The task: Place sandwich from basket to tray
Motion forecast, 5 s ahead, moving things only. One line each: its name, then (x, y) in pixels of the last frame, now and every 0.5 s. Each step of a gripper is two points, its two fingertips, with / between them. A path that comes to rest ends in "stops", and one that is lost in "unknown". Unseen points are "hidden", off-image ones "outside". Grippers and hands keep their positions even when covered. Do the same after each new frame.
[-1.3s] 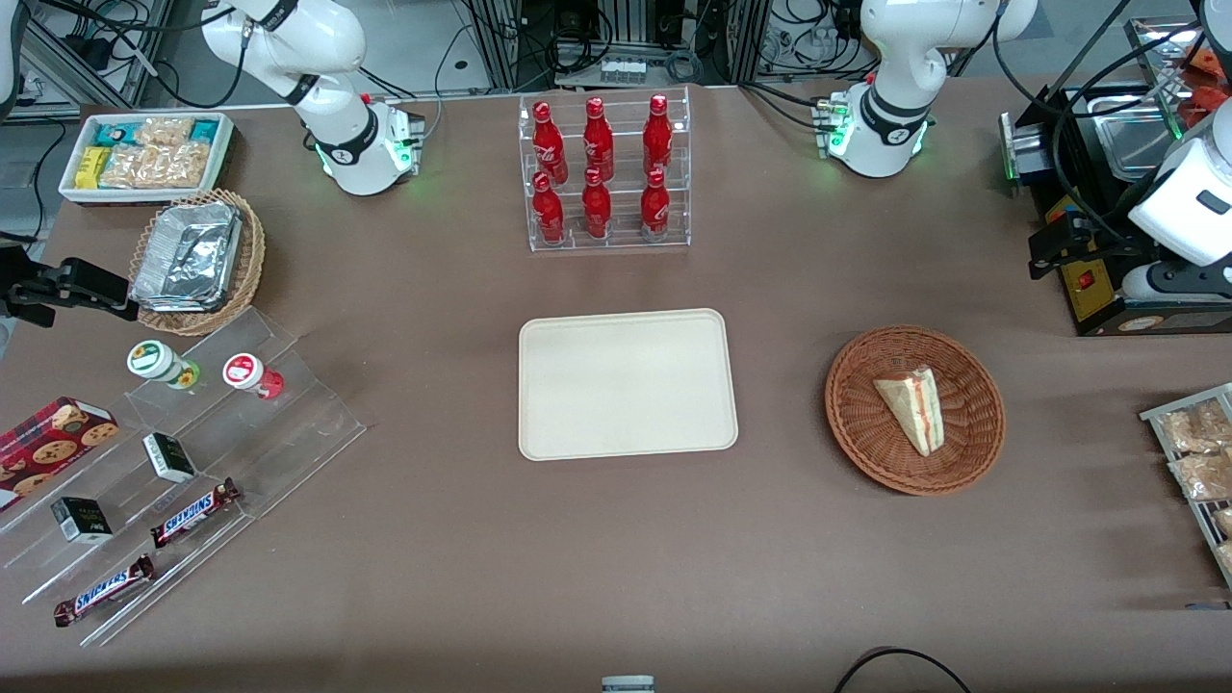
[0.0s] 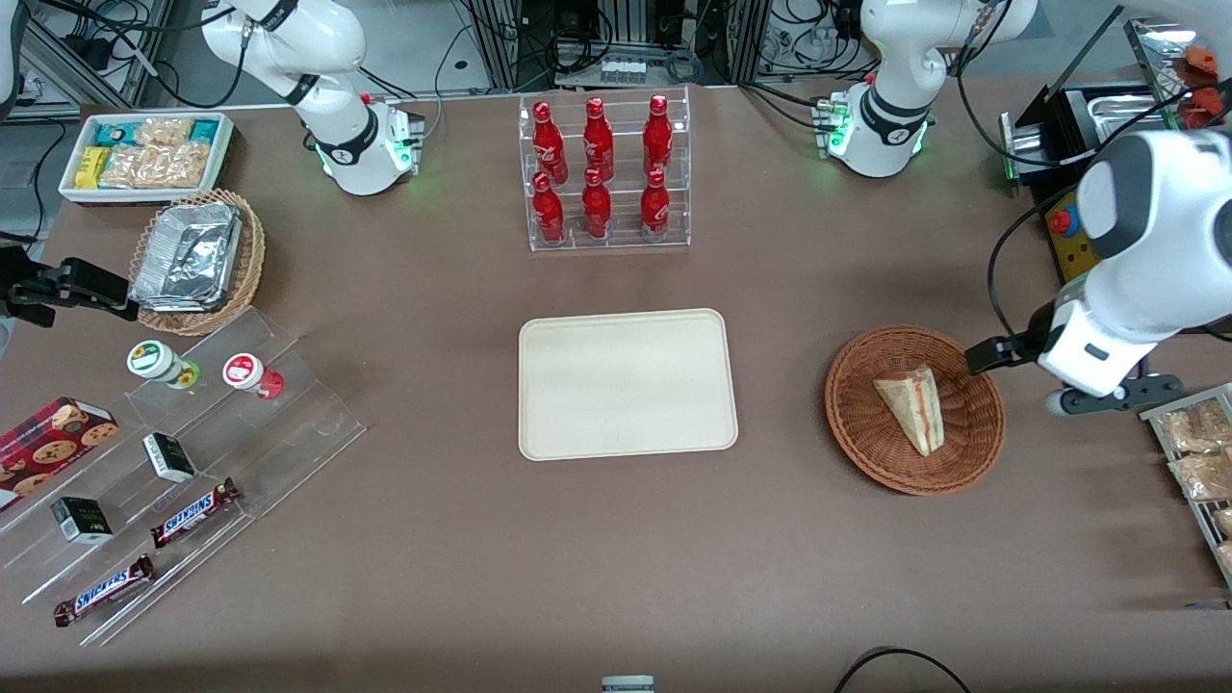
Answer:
wrapped triangular sandwich: (912, 408) (912, 408) (912, 408) (912, 408) (910, 410) (907, 412) (819, 412) (711, 401) (672, 394) (632, 386) (618, 383)
gripper: (973, 369)/(1037, 357) (929, 399)/(980, 377) (905, 394)/(952, 373) (897, 399)/(943, 379) (900, 398)/(925, 388) (906, 394)/(916, 391) (818, 381)/(829, 378) (676, 372)/(686, 371) (629, 373)/(639, 372) (615, 365)/(625, 365) (604, 366)/(644, 364)

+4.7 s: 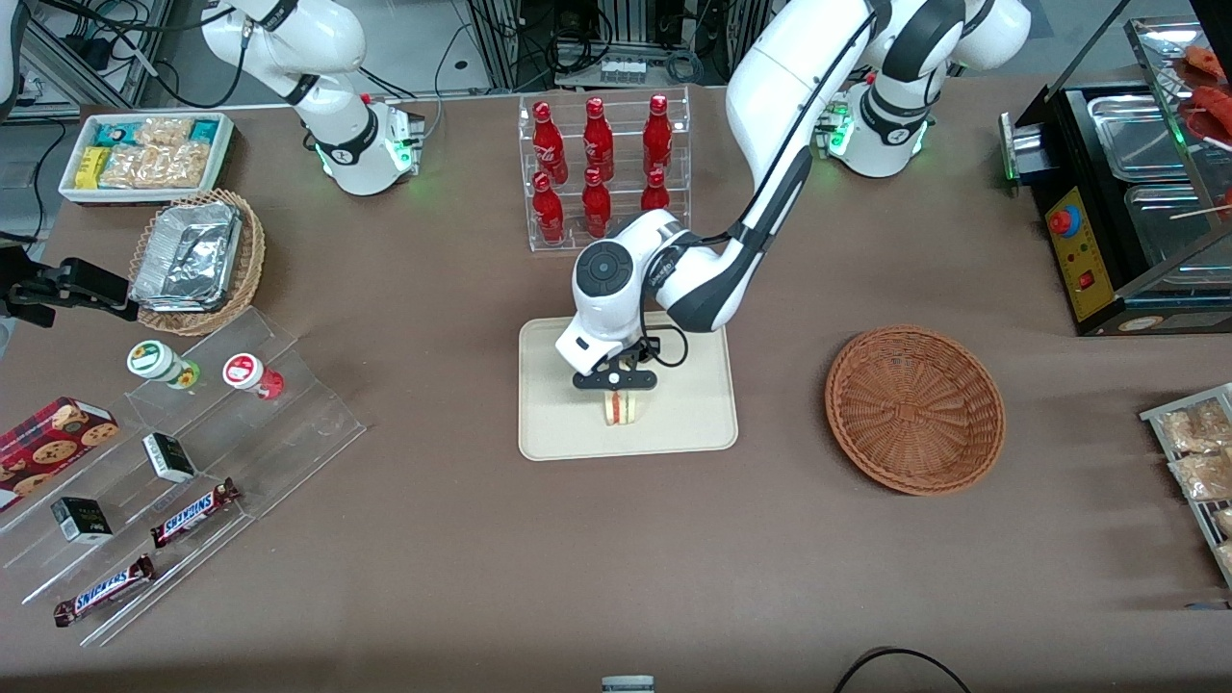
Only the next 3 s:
gripper: (613, 366)/(629, 366) (605, 364)/(658, 360) (674, 361)/(736, 347) (787, 356)/(852, 330) (876, 344)/(944, 316) (932, 322)/(1003, 300) (982, 284)/(1056, 272)

